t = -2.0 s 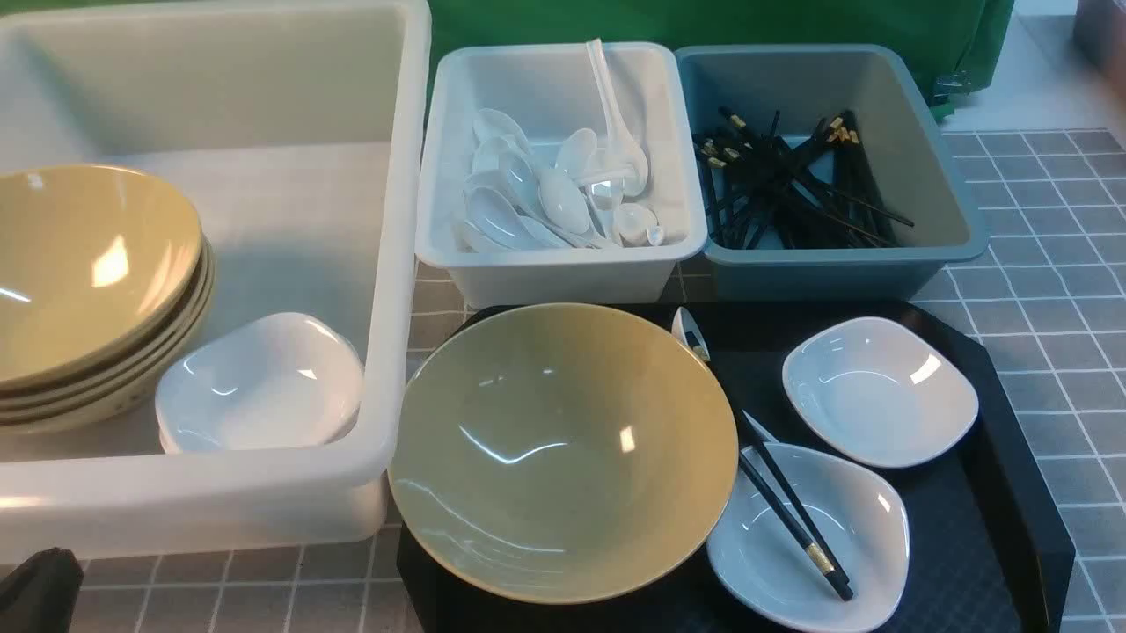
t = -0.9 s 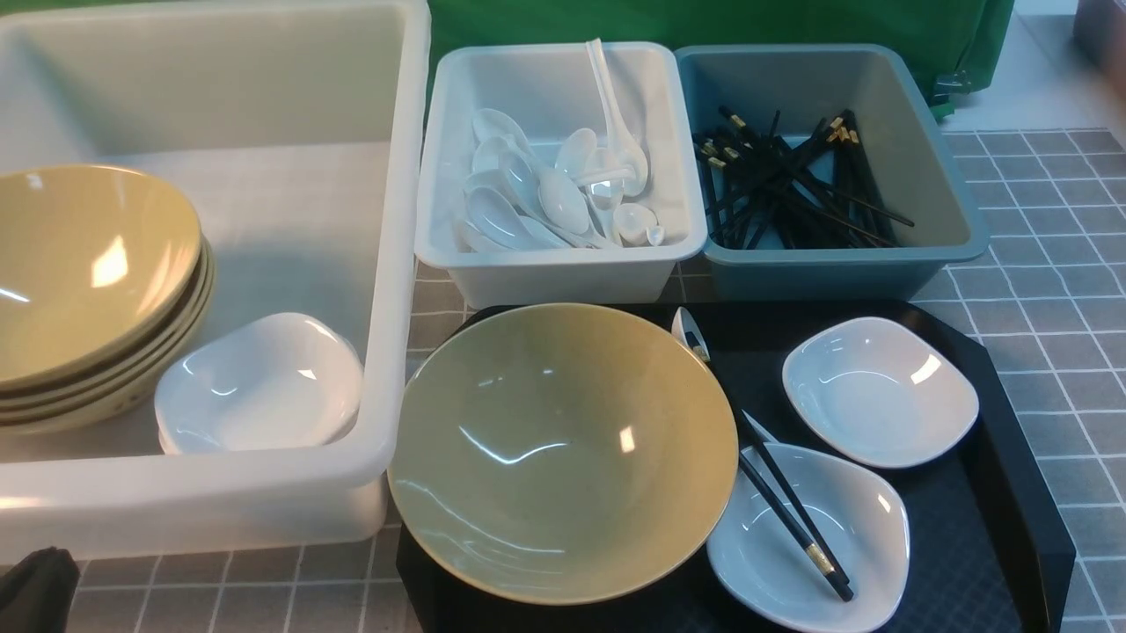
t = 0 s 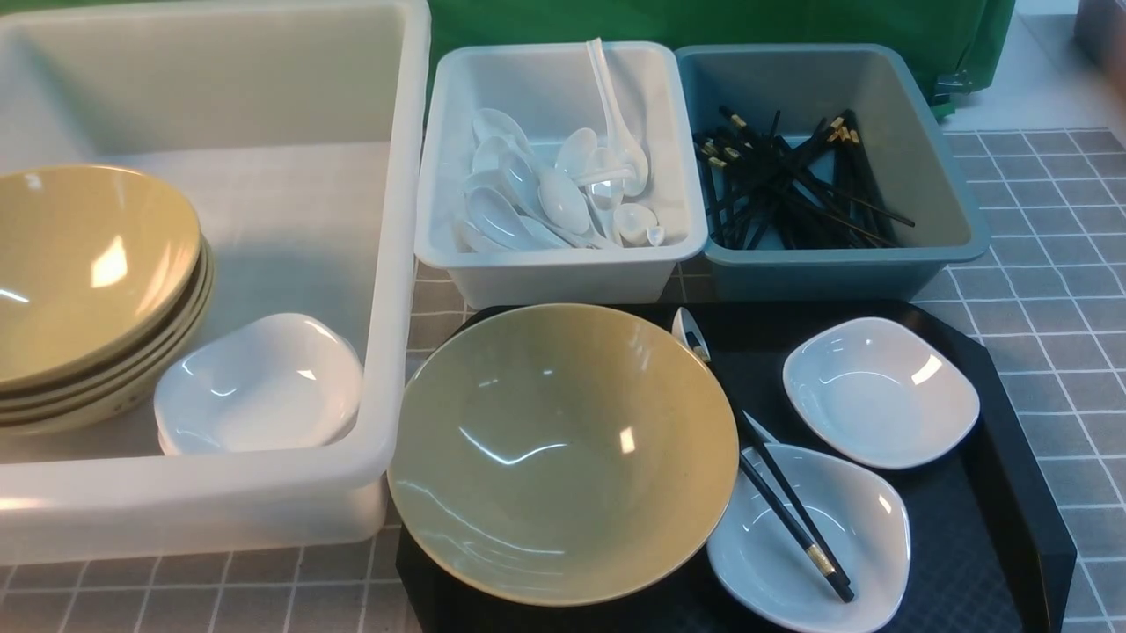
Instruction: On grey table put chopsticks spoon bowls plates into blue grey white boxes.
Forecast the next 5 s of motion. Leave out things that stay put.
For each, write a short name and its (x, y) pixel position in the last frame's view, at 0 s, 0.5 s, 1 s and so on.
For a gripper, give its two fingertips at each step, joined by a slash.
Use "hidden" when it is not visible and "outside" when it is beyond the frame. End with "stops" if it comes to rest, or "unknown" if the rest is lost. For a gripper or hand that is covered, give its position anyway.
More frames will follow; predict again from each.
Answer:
large yellow bowl: (563, 452) (563, 452) (563, 452) (563, 455) (595, 462) (603, 464) (621, 464) (631, 457) (564, 345) (221, 127) (37, 211)
small white dish: (809, 536) (809, 536) (809, 536) (809, 536) (814, 538) (815, 538) (832, 542) (854, 544) (864, 545) stops
robot's left gripper: outside outside (445, 258)/(445, 258) (634, 435)/(634, 435) (762, 441)/(771, 446) (520, 307)/(589, 358) (519, 364)/(570, 405) (534, 372)/(551, 386) (542, 250)/(544, 251) outside outside
robot's right gripper: outside outside outside (1121, 530)/(1124, 527) (1117, 519)/(1123, 516) (1113, 519)/(1119, 517) (1112, 518)/(1118, 516) stops

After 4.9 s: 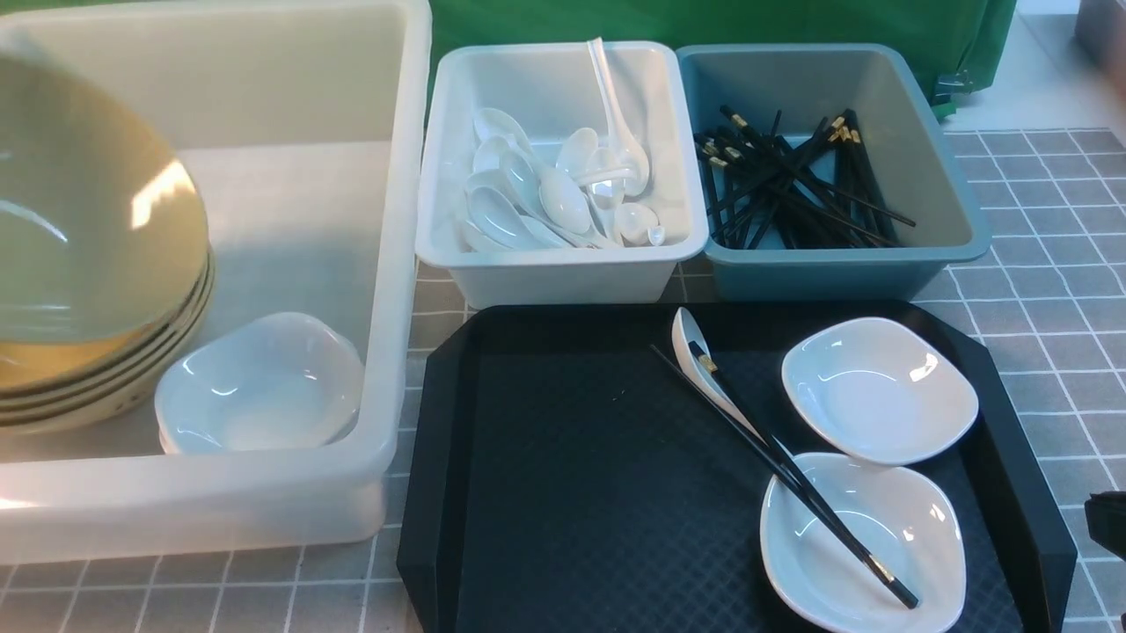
large yellow bowl: (35, 200) (44, 252) stops
pair of black chopsticks: (792, 478) (792, 478) (792, 478) (792, 478) (792, 478) (792, 478) (786, 469) (776, 373) (811, 65) (747, 172) (751, 171)
white soup spoon: (718, 375) (718, 375) (718, 375) (718, 375) (718, 375) (718, 375) (670, 389) stops
robot's left gripper: outside outside (67, 174)/(79, 174) (140, 329)/(140, 329) (81, 264)/(82, 264) (125, 563)/(125, 563) (113, 524)/(113, 524) (110, 517)/(110, 517) (106, 508)/(107, 508) (106, 507)/(107, 507) (118, 509)/(119, 509)
robot's right gripper: (1104, 520)/(1111, 517) (1100, 521)/(1107, 518) (1098, 509)/(1106, 506) (1092, 480)/(1099, 477) (864, 475)/(899, 446) (744, 479)/(787, 434) (755, 467)/(767, 455) (761, 386)/(773, 372) outside (756, 143)/(806, 120) (911, 523)/(964, 498)

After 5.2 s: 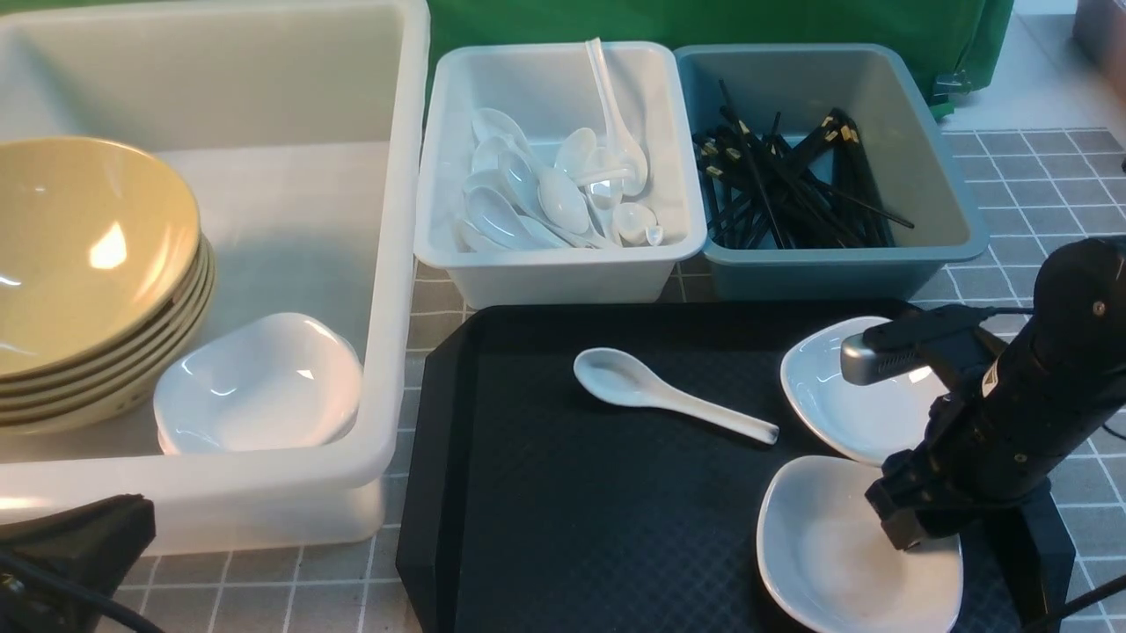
small white dish: (860, 547) (644, 403) (428, 258) (356, 310) (285, 363) (257, 383) stops
small white dish: (880, 390) (880, 390) (880, 390) (880, 390) (880, 390) (877, 392) (866, 396) (782, 311) (536, 297) (268, 360) (255, 375)
white soup spoon: (669, 394) (669, 393) (670, 392) (670, 392) (670, 392) (671, 392) (671, 392) (679, 373) (686, 360) (683, 365) (672, 379)
robot's left gripper: (139, 515)/(140, 515) (72, 508)/(73, 509) outside outside (2, 484)/(3, 484) outside stops
robot's right gripper: (894, 534)/(949, 515) (891, 515)/(903, 511) (510, 217)/(518, 211) (281, 309)/(304, 281) (685, 179)/(728, 137) (909, 378)/(964, 357) (888, 399)/(939, 380) (874, 356)/(883, 351) (453, 130)/(463, 124) (318, 295)/(351, 270) (647, 366)/(680, 328)

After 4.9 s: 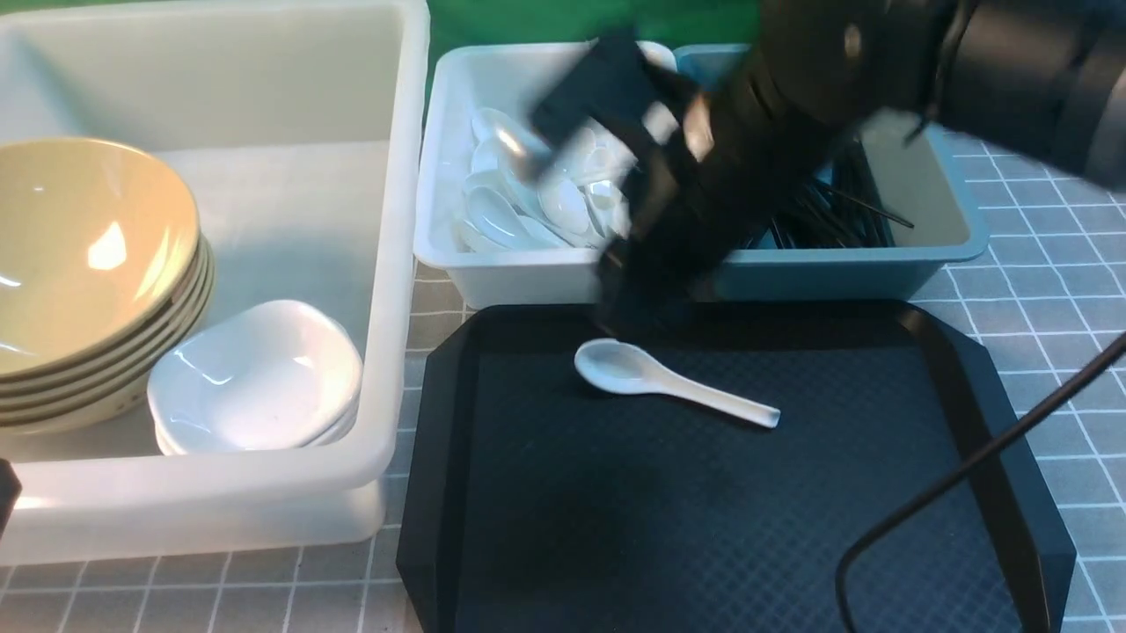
white soup spoon: (670, 382) (677, 369) (701, 314) (722, 209) (681, 122) (577, 200) stops
robot's right gripper: (602, 314)/(637, 272) (616, 400)/(644, 365) (631, 371)/(633, 367) (672, 126)/(676, 121) (612, 9)/(619, 4) outside outside outside outside outside outside

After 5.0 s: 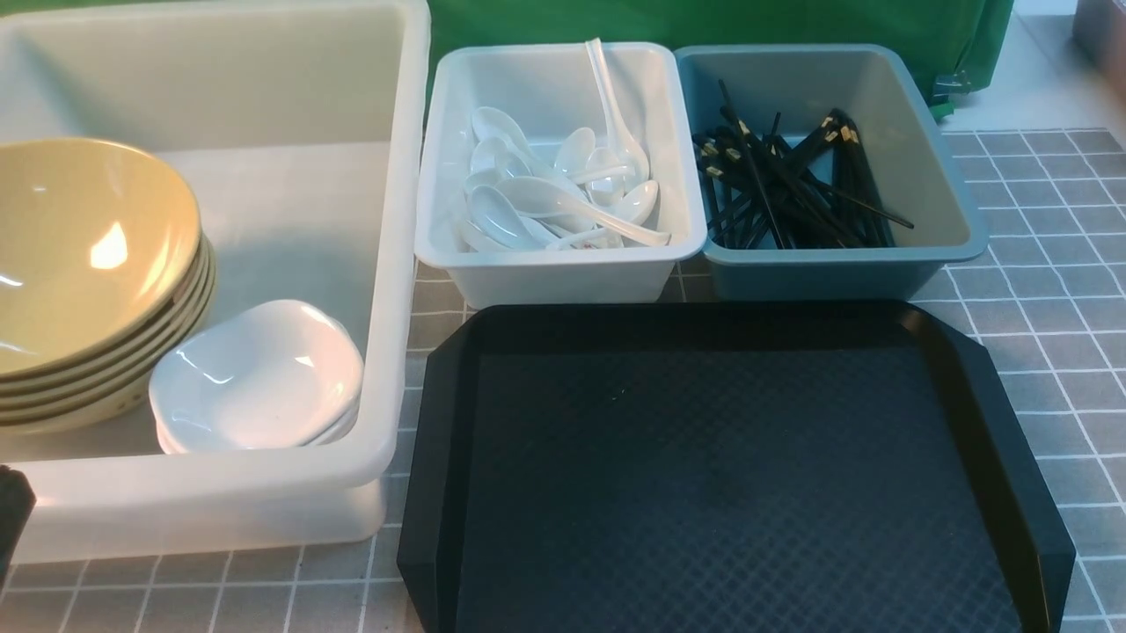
robot's left gripper: (5, 486)/(6, 486) (5, 486)/(6, 486) (23, 558)/(24, 558) (74, 571)/(75, 571) stops

